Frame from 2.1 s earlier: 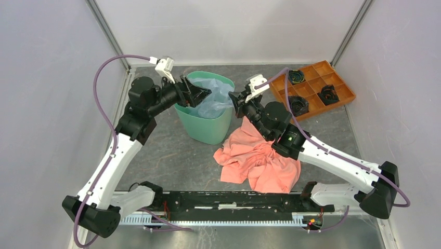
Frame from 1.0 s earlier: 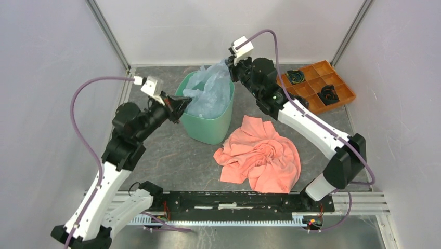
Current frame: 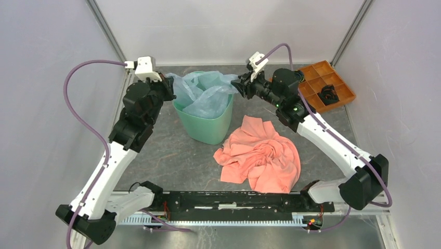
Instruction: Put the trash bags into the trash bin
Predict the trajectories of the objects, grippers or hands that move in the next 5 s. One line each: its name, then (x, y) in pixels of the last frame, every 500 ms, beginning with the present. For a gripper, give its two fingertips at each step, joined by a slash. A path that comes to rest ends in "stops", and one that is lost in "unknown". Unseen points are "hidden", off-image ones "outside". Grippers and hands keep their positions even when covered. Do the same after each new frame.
robot's left gripper: (172, 77)/(172, 77) (165, 81)/(165, 81) (169, 84)/(169, 84) (155, 92)/(155, 92) (159, 102)/(159, 102) (172, 122)/(172, 122) (177, 129)/(177, 129) (178, 135)/(178, 135) (175, 130)/(175, 130) stops
robot's right gripper: (232, 81)/(236, 78) (240, 82)/(258, 83) (224, 82)/(234, 87) (227, 73)/(227, 73) (218, 76)/(218, 76) (224, 69)/(224, 68) (224, 70)/(225, 70) (225, 67)/(226, 66) (226, 67)/(236, 62) (233, 75)/(251, 66) (201, 101)/(219, 88)

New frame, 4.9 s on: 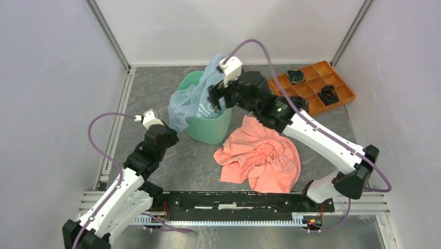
translucent blue trash bag: (202, 96) (203, 96) (205, 100) (205, 102) (205, 104) (205, 103) (205, 101) (205, 101) (205, 101) (205, 107) (206, 108)
robot's right gripper: (209, 96)/(226, 84) (209, 98)/(213, 95) (232, 109)/(235, 107) (235, 109)/(235, 109) (236, 110)/(240, 108) (236, 119)/(251, 109) (226, 140)/(234, 131) (217, 121)/(222, 118) (219, 115)/(219, 115) (223, 129)/(223, 129) (223, 137)/(224, 136)

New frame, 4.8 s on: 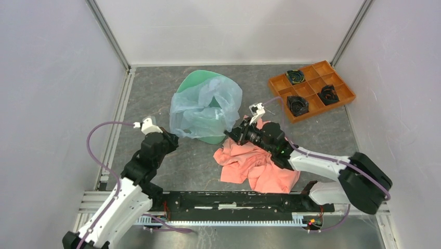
translucent blue trash bag: (206, 109) (205, 107) (205, 107) (205, 108) (206, 106) (206, 103) (205, 100) (207, 98) (202, 105) (198, 109) (197, 111)
robot's left gripper: (177, 135)/(177, 135) (176, 129)/(176, 129) (175, 128)/(175, 128) (176, 128)/(176, 128) (176, 125)/(176, 125) (175, 124)/(175, 124) (175, 125)/(175, 125) (174, 125)/(174, 125) (169, 126)/(172, 124) (156, 132)/(171, 123) (156, 133)/(167, 125)
robot's right gripper: (225, 131)/(225, 131) (227, 135)/(235, 128) (235, 109)/(253, 93) (222, 107)/(239, 92) (230, 95)/(240, 88) (233, 93)/(243, 84) (230, 80)/(234, 76) (234, 78)/(237, 77) (235, 95)/(236, 95) (225, 108)/(229, 109) (234, 112)/(248, 101)

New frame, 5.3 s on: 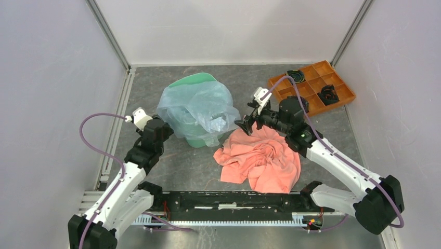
robot's left gripper: (157, 131)/(166, 124) (159, 131)/(168, 125) (160, 131)/(168, 125) (160, 131)/(168, 125) (160, 131)/(168, 125) (157, 128)/(169, 120) (144, 124)/(160, 113) (161, 92)/(182, 90) (159, 87)/(170, 86) (154, 86)/(158, 86) (155, 94)/(160, 92)
robot's right gripper: (235, 121)/(247, 105) (236, 126)/(246, 109) (214, 131)/(219, 105) (197, 117)/(201, 100) (206, 79)/(206, 78) (210, 70)/(210, 69) (213, 62)/(214, 61) (210, 60)/(211, 59) (213, 58)/(214, 58) (213, 65)/(214, 65) (214, 68)/(215, 68)

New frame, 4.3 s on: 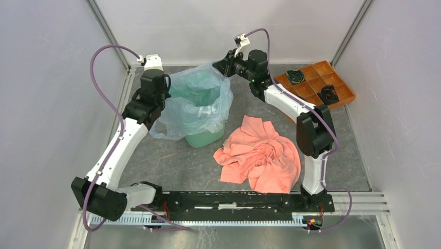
robot's left gripper: (157, 86)/(161, 86) (155, 89)/(159, 87) (151, 106)/(163, 99) (136, 120)/(153, 110) (153, 139)/(162, 131) (162, 137)/(168, 131) (165, 135)/(170, 129) (166, 134)/(171, 129) (168, 134)/(173, 129) (171, 135)/(172, 134) (171, 139)/(171, 139)
robot's right gripper: (214, 64)/(215, 63) (214, 67)/(215, 66) (217, 82)/(218, 82) (218, 78)/(220, 77) (219, 79)/(229, 75) (228, 76)/(243, 71) (229, 76)/(244, 72) (229, 87)/(238, 86) (235, 98)/(235, 98) (234, 112)/(234, 112) (232, 114)/(232, 114)

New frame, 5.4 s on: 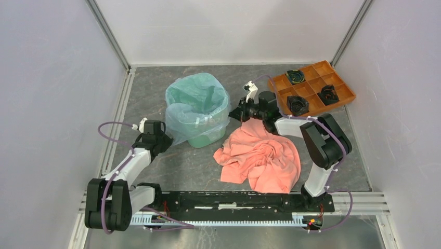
robot's left gripper: (171, 142)/(171, 142) (172, 144)/(172, 144) (171, 147)/(171, 147) (152, 151)/(160, 136) (147, 101)/(162, 93) (196, 90)/(210, 92) (197, 102)/(208, 104) (198, 112)/(208, 114) (199, 116)/(207, 117) (196, 109)/(208, 110) (199, 110)/(206, 111)
robot's right gripper: (229, 114)/(229, 114) (231, 120)/(232, 119) (235, 118)/(237, 117) (244, 106)/(258, 100) (237, 102)/(252, 94) (243, 113)/(258, 104) (245, 114)/(260, 105) (246, 116)/(261, 108) (247, 120)/(262, 112) stops

